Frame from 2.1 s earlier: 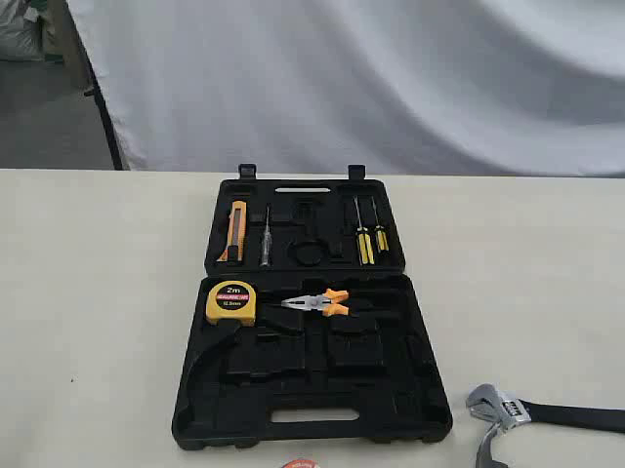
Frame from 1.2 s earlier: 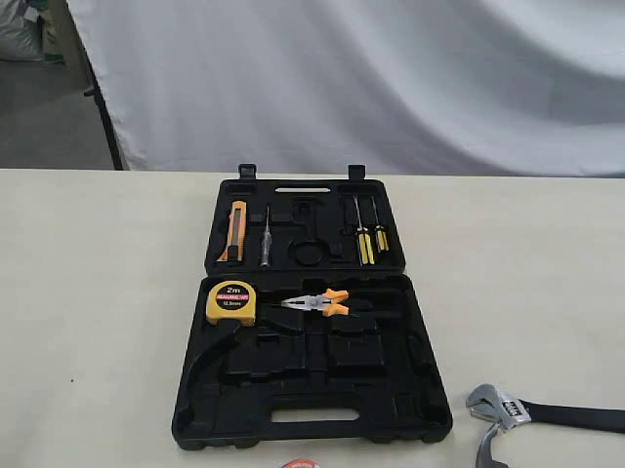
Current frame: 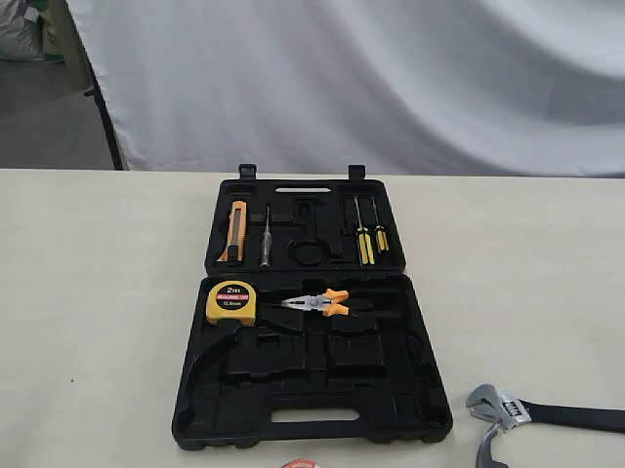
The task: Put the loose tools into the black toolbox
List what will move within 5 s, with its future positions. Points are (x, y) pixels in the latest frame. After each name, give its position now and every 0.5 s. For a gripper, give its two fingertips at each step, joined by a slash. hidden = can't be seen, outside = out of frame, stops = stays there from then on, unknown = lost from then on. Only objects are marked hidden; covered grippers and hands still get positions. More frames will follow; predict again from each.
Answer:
robot's right gripper: outside outside (586, 378)/(587, 378) (444, 418)/(445, 418) outside outside outside outside/(326, 462) outside/(337, 438) outside/(339, 448) outside/(321, 455)

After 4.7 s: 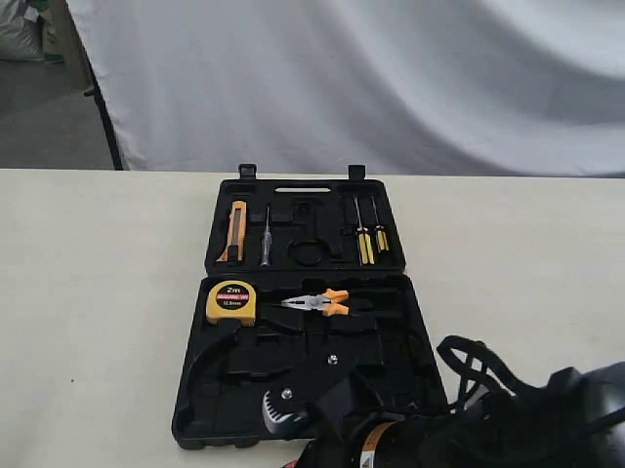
roll of electrical tape: (300, 466) (302, 466) hidden hidden hidden (321, 243) (313, 245) (311, 244) (310, 243) (310, 245) (311, 248)
robot's right gripper: outside/(329, 453) outside/(315, 466) (266, 384)/(315, 344) (270, 231)/(309, 216) (280, 246)/(312, 229) (288, 233)/(321, 219) (287, 247)/(320, 234) (286, 246)/(319, 234) (273, 201)/(316, 188) (304, 254)/(305, 254) (303, 223)/(304, 223)

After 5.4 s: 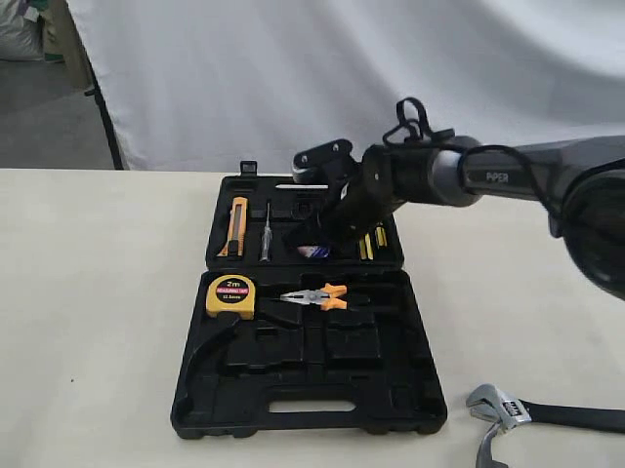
claw hammer with black handle: (586, 466) (586, 466) (586, 466) (586, 466) (586, 466) (586, 466) (586, 466) (586, 466) (570, 466) (499, 409) (394, 340)
adjustable wrench: (555, 413) (555, 413) (555, 413) (555, 413) (555, 413) (555, 413) (555, 413) (555, 413) (566, 409) stops
robot's right gripper: (319, 241)/(319, 241) (322, 226)/(322, 226) (308, 248)/(309, 248) (309, 236)/(309, 236) (469, 242)/(469, 242) (529, 398)/(533, 391) outside/(593, 417) outside/(555, 449) outside (479, 440)/(479, 420) (347, 331)/(347, 314)

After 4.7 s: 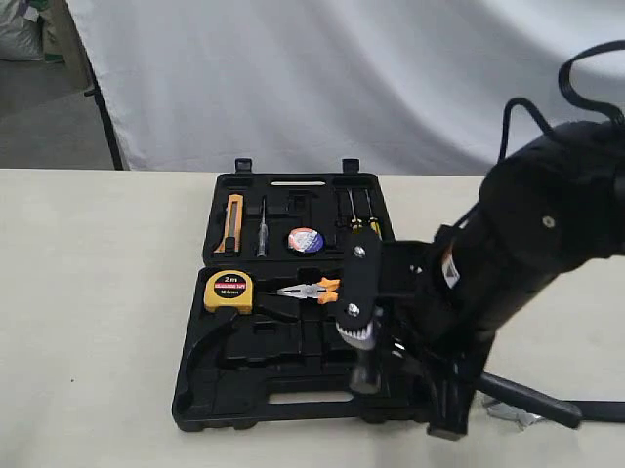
claw hammer with black handle: (459, 375) (350, 328) (297, 337) (293, 353) (293, 356) (294, 355) (294, 356) (296, 356) (296, 356) (297, 364) (298, 366)
robot's right gripper: (418, 370)/(418, 351) (313, 333)/(312, 318) (241, 367)/(239, 352) (237, 374)/(237, 359) (243, 373)/(243, 358) (248, 373)/(248, 358) (248, 373)/(248, 358) (248, 384)/(250, 335) (245, 322)/(246, 302) (291, 379)/(291, 378) (335, 230)/(335, 229)

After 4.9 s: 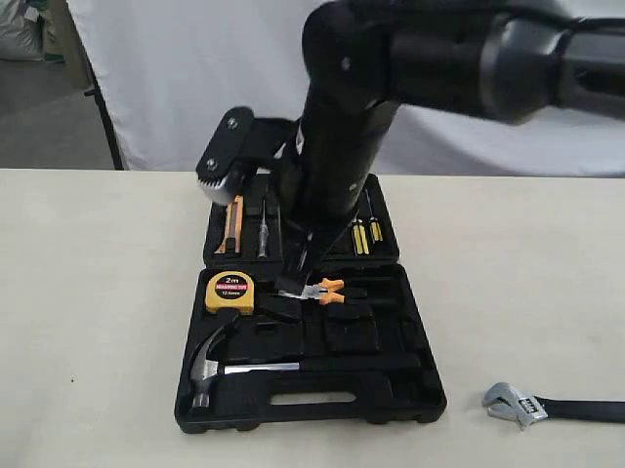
adjustable wrench: (568, 409) (568, 409) (568, 409) (566, 410) (561, 409) (510, 331) (394, 301) (330, 313) (328, 324) stops
robot's right gripper: (300, 252)/(300, 251) (483, 303)/(483, 302) (565, 435)/(574, 371) (554, 433)/(557, 402) (552, 417)/(554, 395) (532, 349)/(536, 327) (347, 290)/(350, 269) (318, 328)/(318, 307) (314, 338)/(314, 317) (309, 335)/(309, 315) (305, 338)/(305, 317)

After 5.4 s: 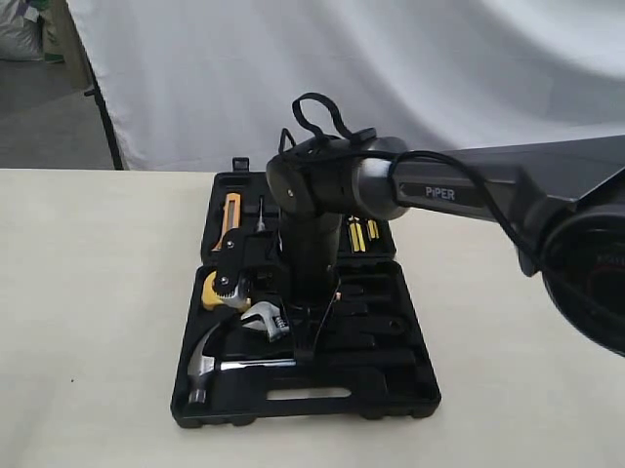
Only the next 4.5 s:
claw hammer with black handle: (294, 362) (287, 361) (282, 363) (278, 365) stops
adjustable wrench: (322, 324) (317, 323) (313, 326) (309, 328) (308, 329) stops
black toolbox: (303, 297) (296, 296) (293, 297) (290, 299) stops
robot's right gripper: (301, 337)/(302, 317) (293, 337)/(295, 317) (291, 339)/(294, 315) (254, 290)/(266, 248) (250, 325)/(250, 325) (246, 273)/(246, 273) (254, 352)/(254, 352) (243, 269)/(243, 269) (251, 335)/(251, 335) (239, 276)/(239, 276)

